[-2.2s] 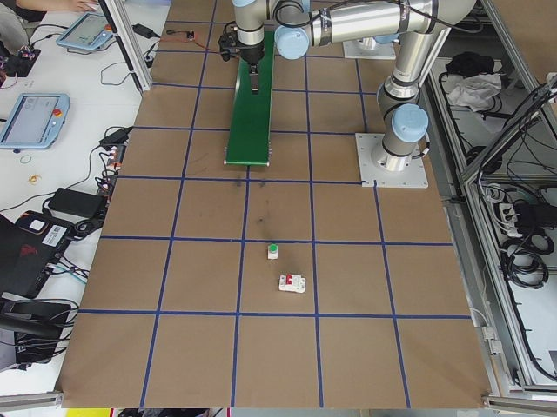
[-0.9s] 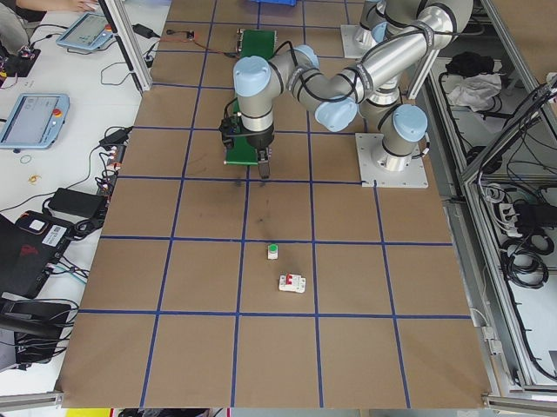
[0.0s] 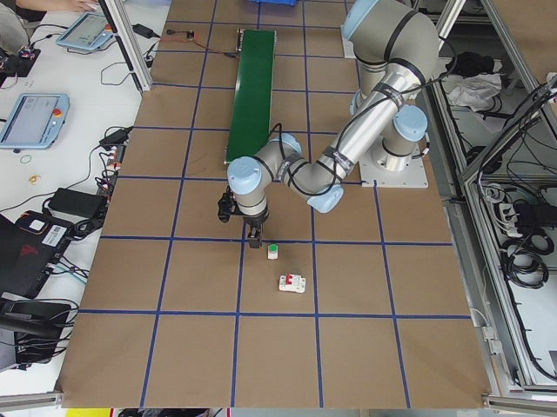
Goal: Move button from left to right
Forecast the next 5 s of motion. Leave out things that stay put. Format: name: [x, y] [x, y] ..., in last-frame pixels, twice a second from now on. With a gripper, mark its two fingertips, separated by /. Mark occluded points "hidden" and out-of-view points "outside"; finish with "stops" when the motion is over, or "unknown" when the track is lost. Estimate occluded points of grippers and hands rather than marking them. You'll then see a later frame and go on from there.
white push button with green cap: [272, 252] [272, 252] [270, 247] [263, 231] [256, 214] [250, 189] [244, 157] [241, 135] [243, 131] [245, 127] [246, 117]
right gripper: [255, 248]/[256, 241] [259, 258]/[260, 250] [260, 260]/[261, 252] [254, 241]/[255, 235] [248, 223]/[250, 217] [242, 196]/[244, 191] [236, 163]/[238, 159] [233, 140]/[235, 136] [236, 133]/[238, 129] [239, 127]/[240, 121] [244, 117]/[245, 112]

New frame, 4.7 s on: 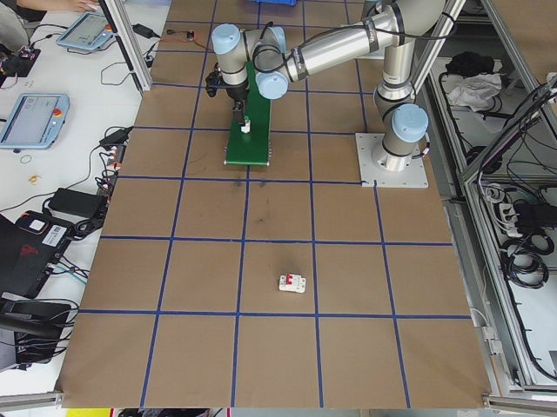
white push button with green cap: [245, 125] [247, 113] [248, 100] [249, 88] [250, 78] hidden hidden hidden hidden hidden hidden
right gripper: [240, 124]/[241, 119] [246, 114]/[247, 108] [253, 103]/[253, 98] [259, 93]/[259, 88] [267, 91]/[267, 86] stops

